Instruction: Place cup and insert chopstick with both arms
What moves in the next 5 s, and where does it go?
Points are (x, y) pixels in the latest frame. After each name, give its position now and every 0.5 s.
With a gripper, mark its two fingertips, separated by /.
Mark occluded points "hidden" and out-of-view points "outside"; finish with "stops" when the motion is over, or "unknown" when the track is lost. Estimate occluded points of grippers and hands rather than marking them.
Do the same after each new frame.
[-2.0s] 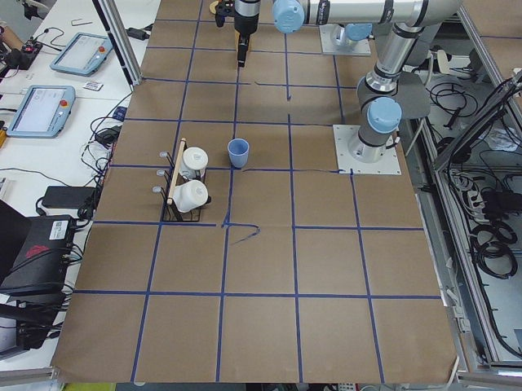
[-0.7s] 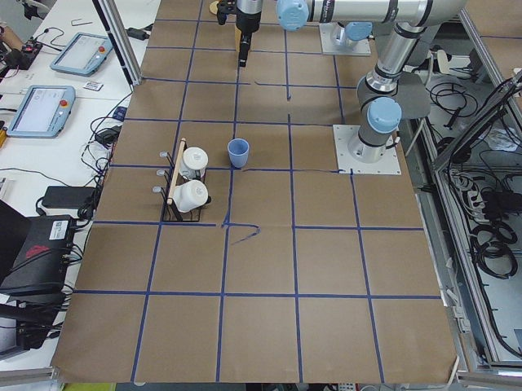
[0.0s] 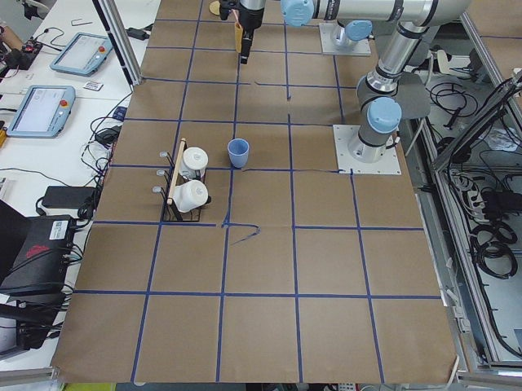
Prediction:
robot's left gripper: (244, 64)/(247, 48) (247, 63)/(250, 47) (258, 60)/(260, 44) (262, 60)/(264, 44) (262, 60)/(264, 44) (258, 61)/(260, 46) (259, 62)/(260, 47) (259, 66)/(261, 51) (248, 99)/(250, 83) (234, 132)/(236, 118) (233, 146)/(235, 134)
robot's right gripper: outside outside outside outside outside outside outside outside outside outside (232, 10)/outside

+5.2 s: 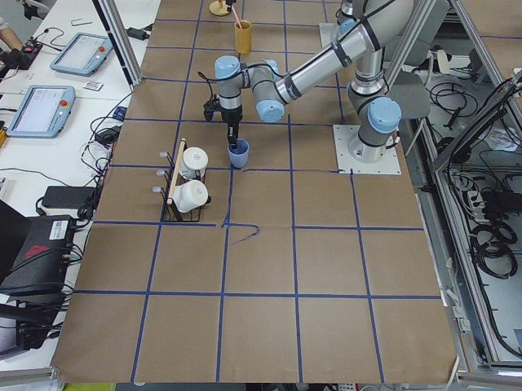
light blue cup: (238, 152) (237, 135) (236, 117) (243, 89) (246, 74) stops
pink chopstick: (239, 23) (239, 23) (239, 23) hidden hidden hidden hidden hidden hidden (236, 6) (237, 24)
robot's left gripper: (235, 149)/(236, 139) (235, 141)/(235, 140) (235, 112)/(234, 112) (242, 82)/(241, 81) (242, 67)/(241, 67) (242, 66)/(239, 64) (238, 58)/(229, 46) (249, 42)/(245, 28) (260, 27)/(257, 11) (253, 32)/(253, 17) (245, 42)/(248, 26)
robot's right gripper: (231, 13)/(236, 4) (231, 13)/(234, 8) (230, 11)/(233, 7) (232, 12)/(234, 8) (233, 12)/(235, 9) (233, 9)/(233, 8) (229, 4)/(230, 4) outside outside outside (226, 6)/(227, 5)

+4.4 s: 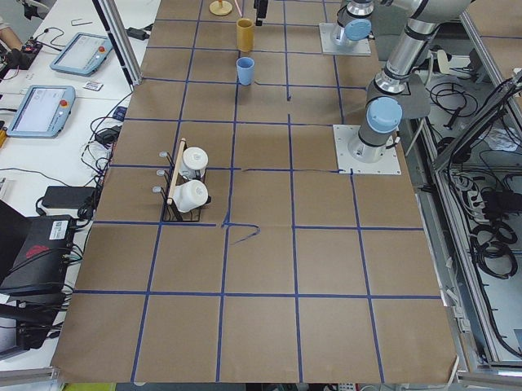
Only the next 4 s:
pink chopstick: (236, 2) (237, 20) (238, 38) (237, 46) (237, 53) stops
robot's left gripper: (257, 28)/(255, 13) (245, 41)/(248, 26) (246, 43)/(249, 27) (249, 44)/(252, 29) (254, 45)/(256, 29) stops
robot's right gripper: outside outside (233, 22)/(234, 21) (236, 29)/(236, 29) (233, 31)/(237, 25) (236, 9)/outside outside outside outside

